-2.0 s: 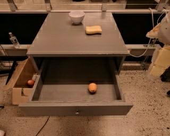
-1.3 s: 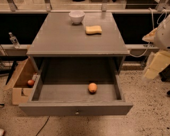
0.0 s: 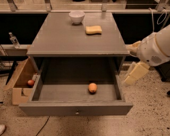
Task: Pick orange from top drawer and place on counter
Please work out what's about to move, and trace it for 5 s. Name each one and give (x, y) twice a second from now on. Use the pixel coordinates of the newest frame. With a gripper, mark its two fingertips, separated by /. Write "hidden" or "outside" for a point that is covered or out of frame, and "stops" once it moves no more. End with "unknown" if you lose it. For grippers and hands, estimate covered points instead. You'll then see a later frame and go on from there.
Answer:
robot gripper: (125, 47)/(123, 85) (113, 57)/(111, 92) (107, 62)/(106, 95) (103, 63)/(102, 93) (99, 64)/(98, 93) (96, 66)/(94, 94) (93, 68)/(91, 95) (91, 70)/(90, 96) (91, 72)/(90, 97) (90, 74)/(90, 99) (90, 78)/(90, 96)

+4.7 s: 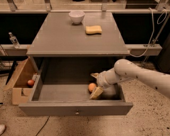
orange: (93, 88) (93, 88) (94, 87) (99, 80) (105, 72) (108, 65) (109, 54) (109, 44) (106, 40) (101, 37) (96, 36)
robot gripper: (91, 75)/(90, 99) (90, 80)/(90, 95) (90, 81)/(90, 92) (95, 76)/(95, 86) (101, 67)/(101, 78) (104, 60)/(105, 71) (105, 48)/(105, 59) (106, 39)/(104, 48) (104, 35)/(100, 43) (99, 32)/(95, 40) (95, 31)/(91, 38)

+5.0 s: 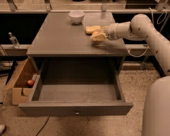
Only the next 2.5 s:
orange: (96, 36) (94, 35) (93, 35) (92, 36) stops
robot gripper: (95, 31)/(91, 38) (94, 31)/(89, 38) (93, 31)/(88, 38) (96, 28)/(87, 41) (103, 25)/(91, 43) (113, 23)/(102, 43)

